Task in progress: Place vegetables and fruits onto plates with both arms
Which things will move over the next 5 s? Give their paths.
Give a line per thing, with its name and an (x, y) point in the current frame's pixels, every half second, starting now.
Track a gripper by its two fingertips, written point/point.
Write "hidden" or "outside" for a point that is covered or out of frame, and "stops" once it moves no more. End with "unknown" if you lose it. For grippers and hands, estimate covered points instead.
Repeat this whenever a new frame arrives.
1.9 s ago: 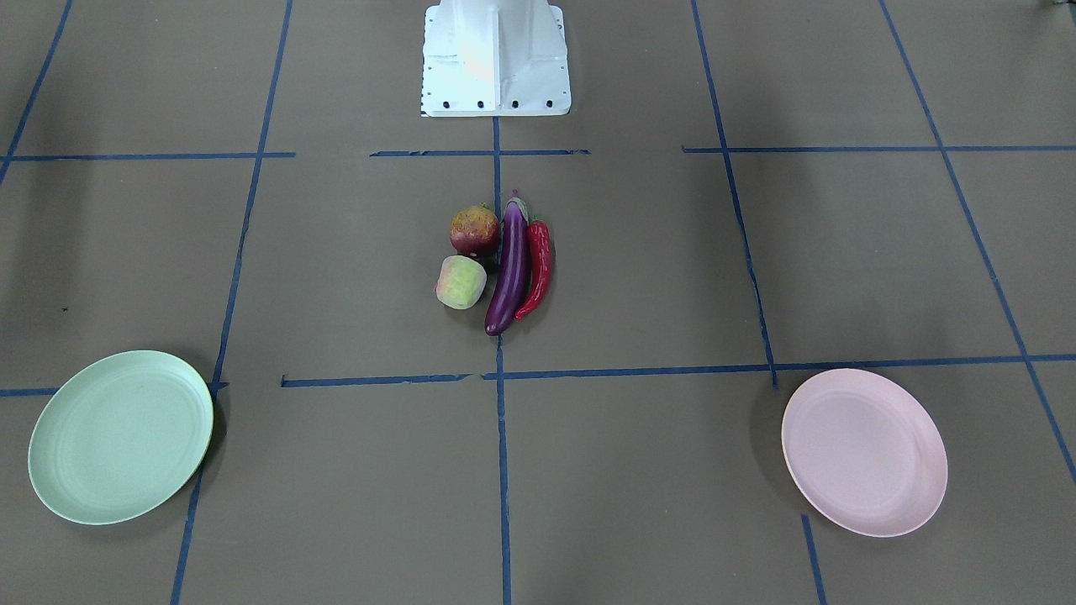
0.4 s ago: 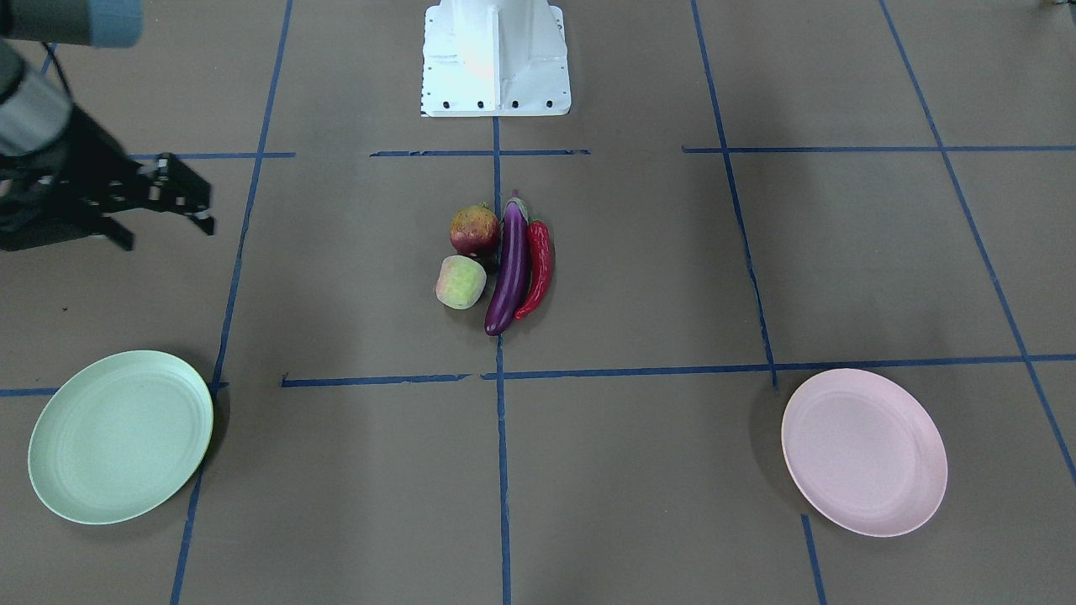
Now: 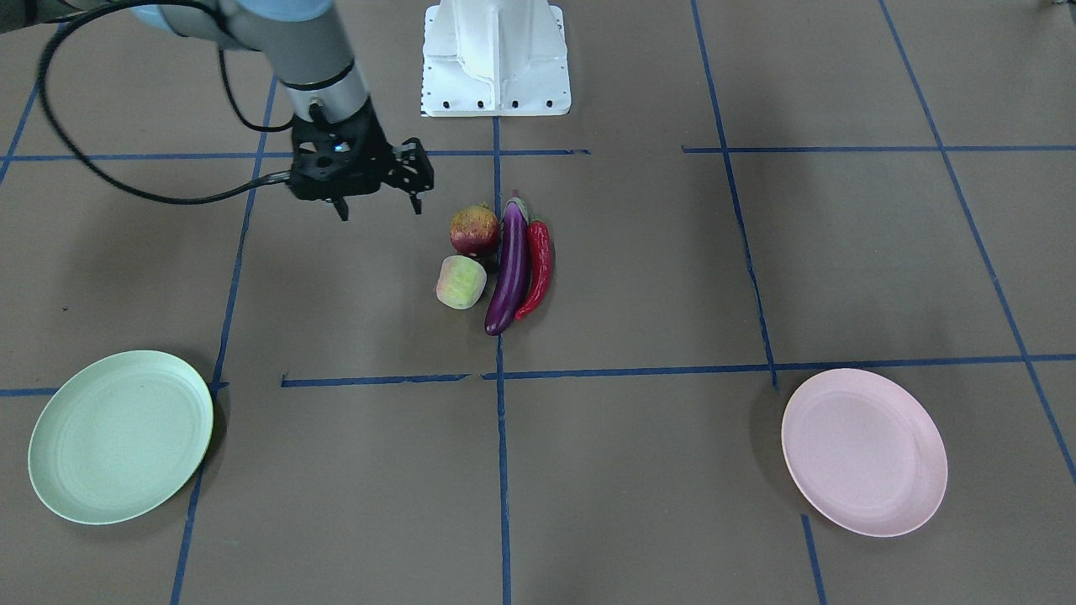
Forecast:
red pomegranate: (474, 230) (474, 230) (474, 230) (474, 230) (474, 228) (436, 242) (344, 288) (218, 371) (145, 388) (79, 403) (81, 400)
robot's right gripper: (416, 213)/(349, 219) (494, 222)/(433, 226) (496, 237)/(438, 238) (498, 231)/(441, 232) (497, 231)/(444, 231) (487, 219)/(438, 220) (390, 270)/(333, 275) (237, 369)/(176, 382) (116, 405)/(54, 421) (112, 396)/(35, 416) (181, 380)/(106, 399)

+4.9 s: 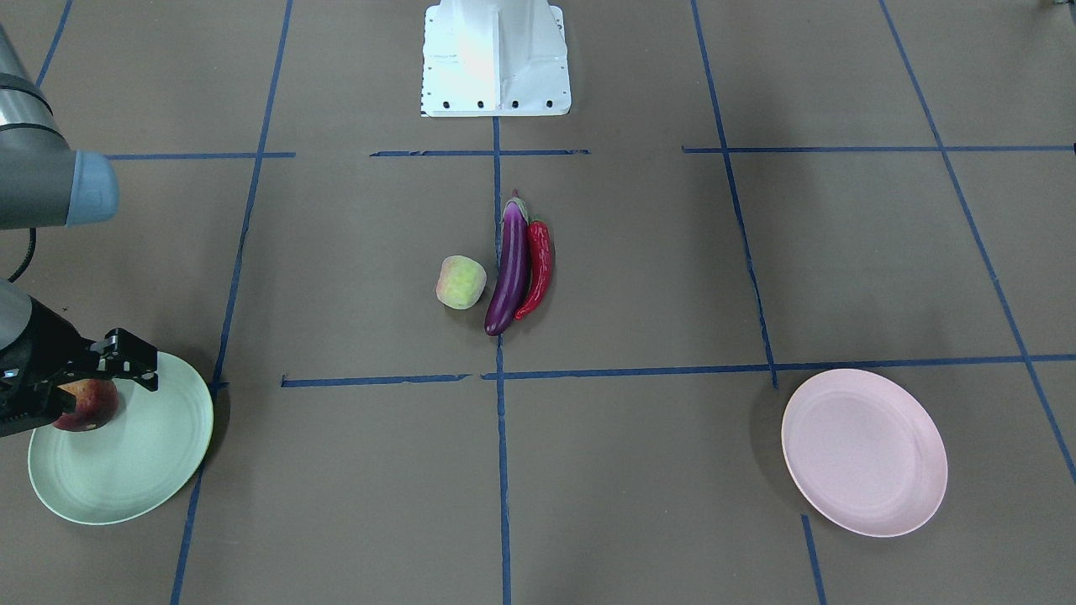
pale green peach: (461, 282) (461, 282) (461, 282) (461, 282) (461, 282) (461, 282) (460, 285) (459, 288) (336, 338) (187, 381) (159, 383)
robot's right gripper: (152, 385)/(75, 405) (331, 341)/(263, 354) (482, 284)/(418, 287) (490, 270)/(429, 269) (492, 269)/(433, 268) (496, 271)/(436, 271) (490, 279)/(433, 278) (485, 284)/(442, 283) (399, 327)/(351, 328) (209, 374)/(152, 382) (162, 378)/(103, 388)

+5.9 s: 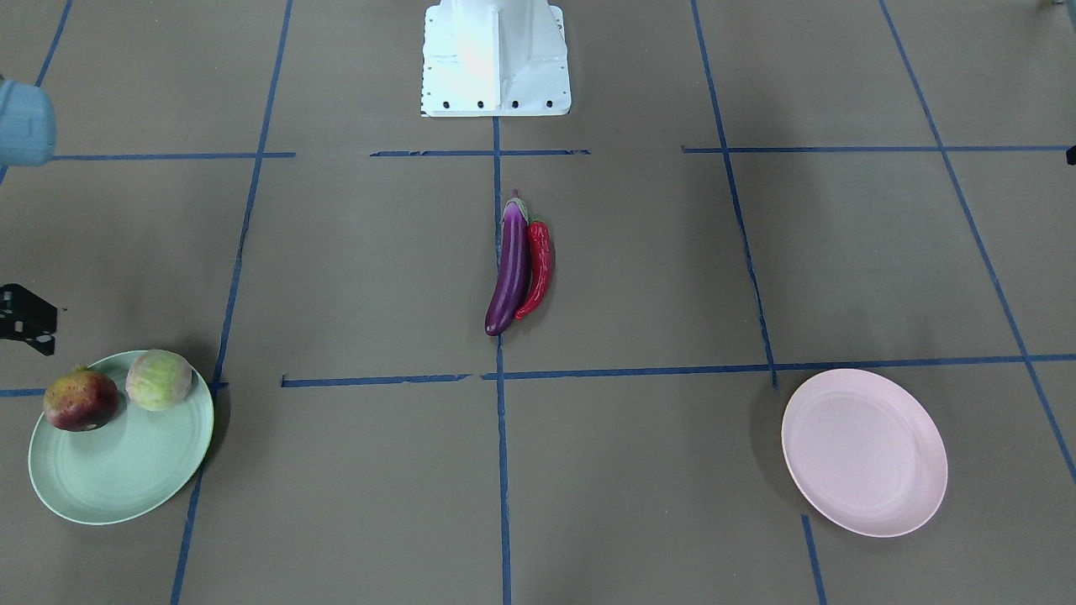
purple eggplant: (509, 267) (509, 267) (509, 267) (509, 267) (509, 267) (510, 268) (515, 274) (521, 281) (571, 307) (763, 395) (838, 432)
robot's left gripper: outside outside outside/(1016, 199) (826, 234)/(762, 215) (626, 240)/(567, 233) (550, 264)/(493, 264) (533, 272)/(487, 273) (518, 273)/(495, 273) (575, 301)/(553, 303) (790, 404)/(765, 407) (871, 452)/(846, 454)
robot's right gripper: (49, 349)/outside outside outside stops

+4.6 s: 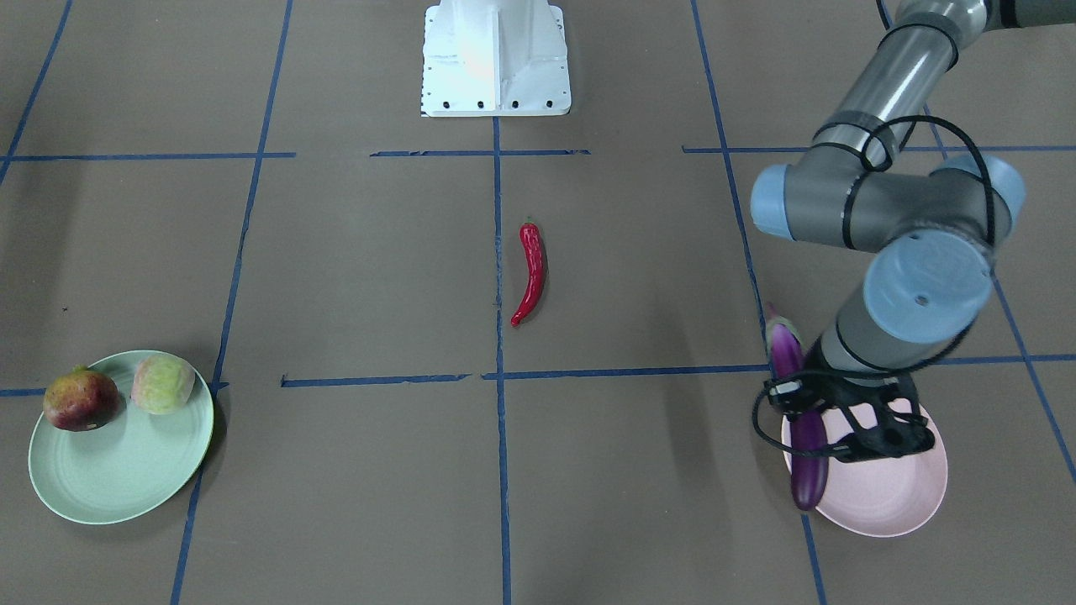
purple eggplant: (800, 412) (847, 436) (864, 447) (857, 446) stops
red chili pepper: (531, 272) (531, 272) (531, 272) (531, 272) (531, 272) (564, 286) (610, 306) (659, 328) (724, 367) (789, 406) (820, 425)
robot's left gripper: (821, 419)/(796, 422) (874, 453)/(842, 456) (837, 421)/(768, 427) (667, 336)/(606, 341) (587, 284)/(531, 286) (561, 275)/(531, 276) (561, 267)/(548, 268) (689, 334)/(674, 336) (844, 414)/(829, 416) (877, 417)/(834, 419) (1037, 367)/(962, 360)

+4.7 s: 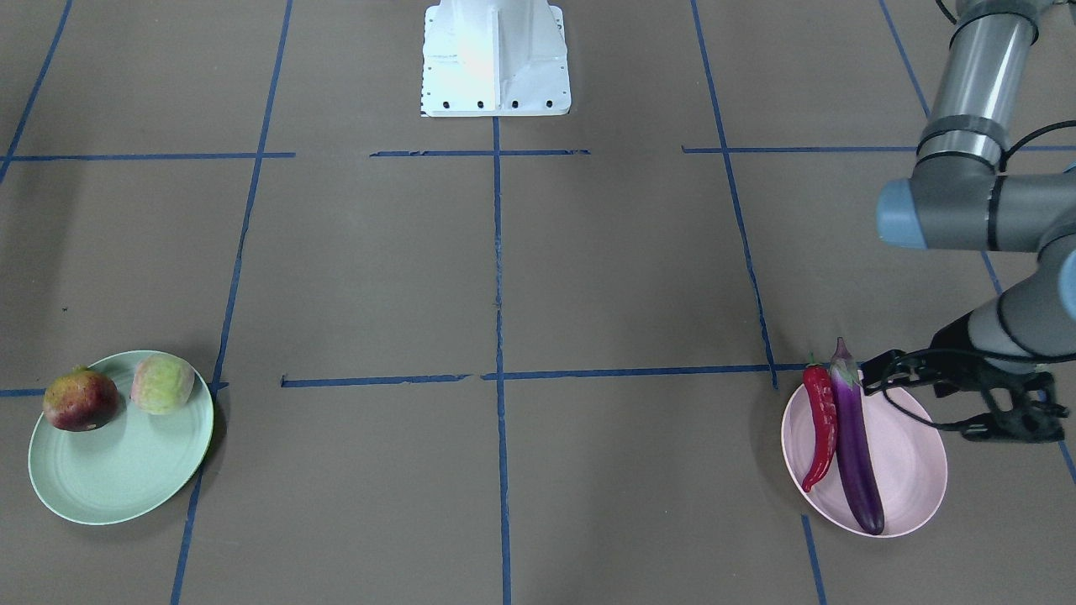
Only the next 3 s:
robot's left gripper: (943, 399)/(879, 396) outside/(1041, 307) outside outside outside stops

